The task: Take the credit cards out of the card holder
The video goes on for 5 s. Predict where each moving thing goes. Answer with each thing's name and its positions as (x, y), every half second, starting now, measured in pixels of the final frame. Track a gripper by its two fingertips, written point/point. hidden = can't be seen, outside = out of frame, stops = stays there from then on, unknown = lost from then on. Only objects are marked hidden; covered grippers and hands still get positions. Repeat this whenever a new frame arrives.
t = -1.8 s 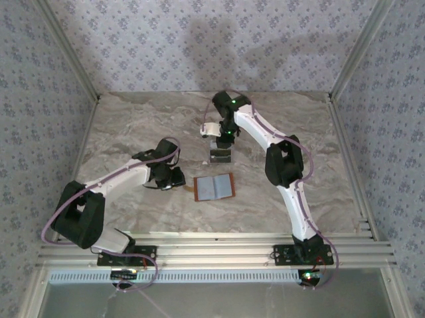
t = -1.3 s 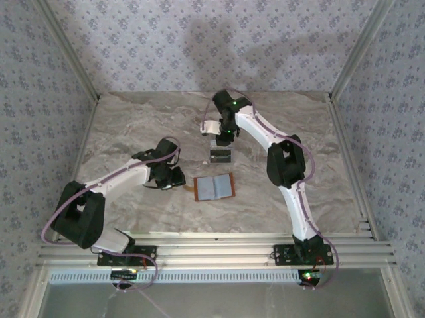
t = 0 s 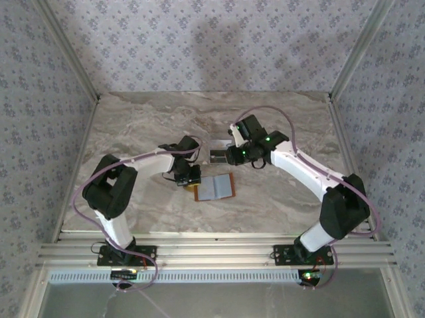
brown leather card holder: (214, 187) (214, 187) (214, 187) (218, 187) (222, 187) (227, 187) (233, 187) (234, 187) (232, 187) (228, 187) (228, 187)
robot's left gripper: (196, 184)/(198, 183) (193, 180)/(195, 179) (182, 177)/(184, 176) (181, 176)/(183, 175) (186, 181)/(188, 180) (197, 182)/(199, 181) (198, 181)/(200, 181) (198, 181)/(200, 181) (197, 181)/(199, 180) (196, 179)/(197, 178) (199, 181)/(201, 180)
robot's right gripper: (229, 158)/(234, 157) (213, 178)/(217, 178) (198, 184)/(204, 185) (198, 188)/(203, 189) (202, 189)/(209, 189) (212, 189)/(219, 189) (221, 189)/(228, 188) (226, 188)/(227, 188) (216, 189)/(216, 189) stops

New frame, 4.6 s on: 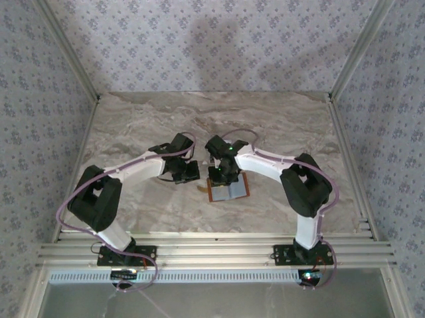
robot's left gripper: (196, 179)/(197, 178) (202, 181)/(203, 180) (210, 187)/(210, 187) (209, 189)/(209, 189) (208, 189)/(208, 189) (208, 188)/(208, 188) (206, 188)/(206, 188) (209, 183)/(209, 183) (200, 188)/(200, 188) stops
robot's right gripper: (215, 186)/(218, 185) (216, 188)/(219, 187) (217, 189)/(221, 189) (220, 189)/(223, 188) (226, 188)/(233, 187) (222, 189)/(238, 187) (231, 186)/(239, 186) (231, 188)/(237, 188) (220, 187)/(226, 187) (207, 189)/(212, 190) (211, 189)/(220, 188)

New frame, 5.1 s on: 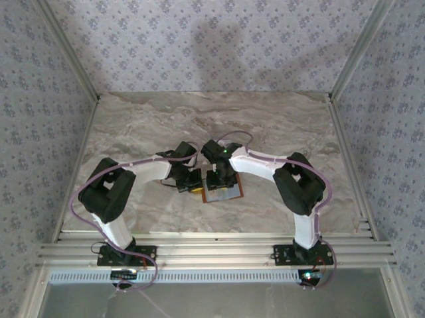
robot's right gripper: (213, 189)/(222, 188) (218, 189)/(227, 186) (230, 184)/(239, 182) (234, 190)/(241, 190) (235, 192)/(241, 193) (229, 185)/(236, 185) (218, 184)/(223, 185) (216, 185)/(220, 186) stops

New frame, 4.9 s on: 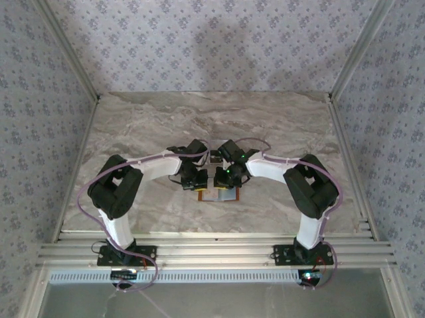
pale pink credit card: (212, 189) (211, 189) (211, 189) (213, 190) (214, 191) (214, 191) (214, 191) (214, 191) (214, 191) (215, 189) (223, 184)
robot's right gripper: (216, 187)/(218, 187) (214, 188)/(217, 189) (213, 188)/(217, 189) (215, 188)/(221, 189) (219, 183)/(225, 184) (220, 187)/(224, 188) (219, 186)/(223, 187) (219, 188)/(223, 189) (216, 187)/(219, 188) (217, 187)/(218, 188) (224, 184)/(225, 184)

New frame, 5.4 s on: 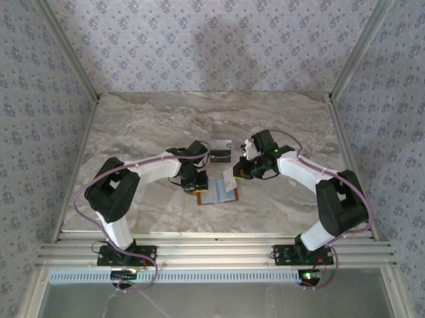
pale pink credit card: (230, 180) (234, 151) (231, 139) (227, 136) (222, 134) (224, 136) stops
robot's left gripper: (202, 190)/(205, 190) (199, 185)/(202, 184) (187, 189)/(190, 189) (182, 190)/(186, 189) (182, 191)/(186, 190) (182, 191)/(186, 190) (182, 191)/(186, 190) (182, 191)/(186, 190) (182, 192)/(186, 190) (182, 192)/(186, 190) (185, 185)/(189, 184)
robot's right gripper: (233, 175)/(233, 176) (235, 149)/(235, 148) (232, 136)/(232, 136) (227, 133)/(227, 133) (222, 129)/(222, 129) (222, 134)/(222, 134) (225, 137)/(225, 136) (224, 136)/(224, 133) (223, 132)/(224, 127) (224, 131)/(225, 124) (224, 126)/(228, 119)

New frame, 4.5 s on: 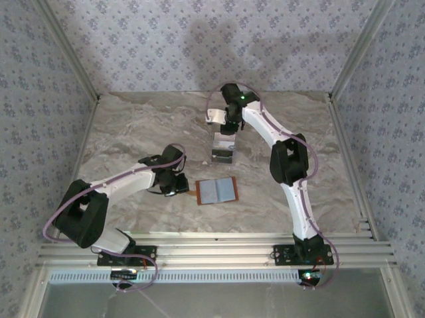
brown leather card holder: (217, 191) (217, 191) (217, 191) (217, 191) (217, 191) (220, 190) (222, 189) (227, 189) stops
robot's left gripper: (182, 192)/(186, 190) (185, 185)/(189, 184) (184, 180)/(187, 179) (169, 175)/(172, 173) (167, 177)/(170, 175) (168, 177)/(171, 175) (172, 178)/(176, 176) (187, 180)/(190, 178) (198, 188)/(203, 187) (193, 189)/(201, 187) (200, 188)/(202, 187)
robot's right gripper: (224, 131)/(225, 124) (224, 126)/(228, 119) (225, 154)/(230, 153) (206, 181)/(211, 181) (199, 191)/(205, 191) (198, 195)/(205, 194) (206, 194)/(214, 193) (213, 194)/(219, 193) stops

